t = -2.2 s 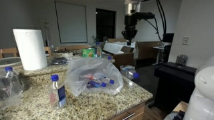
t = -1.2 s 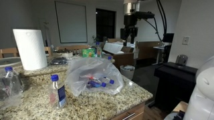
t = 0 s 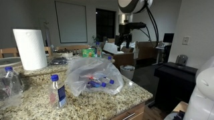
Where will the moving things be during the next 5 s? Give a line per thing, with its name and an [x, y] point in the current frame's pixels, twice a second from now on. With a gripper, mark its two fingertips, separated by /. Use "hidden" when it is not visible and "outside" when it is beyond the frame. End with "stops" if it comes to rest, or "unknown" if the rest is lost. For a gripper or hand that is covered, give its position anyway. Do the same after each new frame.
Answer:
clear water bottle with blue cap: [109, 66] [109, 66] [109, 66] [108, 66] [108, 66] [108, 66] [108, 66] [108, 65] [108, 62] [111, 48] [113, 47]
gripper: [127, 48]/[120, 51] [119, 53]/[111, 56] [113, 55]/[108, 56] [109, 56]/[107, 56] [110, 57]/[107, 57] [110, 55]/[104, 56] [110, 57]/[105, 58] [109, 58]/[106, 58] [109, 55]/[107, 56] [112, 39]/[110, 39] [114, 35]/[112, 35]

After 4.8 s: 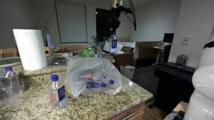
clear water bottle with blue cap: [113, 43] [114, 52] [111, 65] [95, 76] [86, 76] [85, 77] [85, 79] [86, 80] [85, 81] [83, 79] [84, 79]
gripper: [114, 33]/[112, 34] [113, 39]/[112, 38] [110, 47]/[109, 46] [94, 63]/[93, 65] [85, 62]/[85, 66] [90, 70]/[90, 74] [90, 74]/[91, 78] [89, 78]/[90, 83] [88, 77]/[89, 81] [86, 70]/[87, 75] [88, 72]/[89, 77]

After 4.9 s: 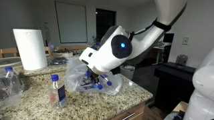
clear water bottle with blue cap: [84, 79] [85, 79] [86, 80] [88, 82] [88, 82] [88, 82] [88, 82] hidden hidden hidden [88, 82]
gripper: [88, 72]/[89, 77] [89, 73]/[90, 78] [90, 73]/[91, 80] [90, 69]/[93, 82] [98, 77]/[100, 91] [102, 93]/[103, 108] [98, 100]/[92, 114] [97, 99]/[89, 113] [98, 90]/[91, 102] [93, 86]/[85, 97] [76, 67]/[66, 77]

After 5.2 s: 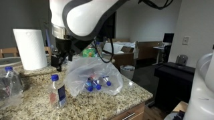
gripper: [70, 61]/[60, 70] [60, 50]/[48, 59] [56, 52]/[42, 62] [54, 54]/[39, 62] [62, 65]/[48, 73] [62, 75]/[47, 84] [61, 75]/[46, 83] [54, 77]/[44, 82] [50, 77]/[46, 79] [55, 75]/[43, 81] [58, 77]/[46, 84]

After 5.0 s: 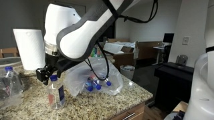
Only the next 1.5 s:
clear water bottle with blue cap: [56, 93] [61, 93] [84, 109] hidden
gripper: [58, 77]/[46, 84] [54, 79]/[50, 82] [53, 76]/[52, 76] [58, 73]/[52, 77]

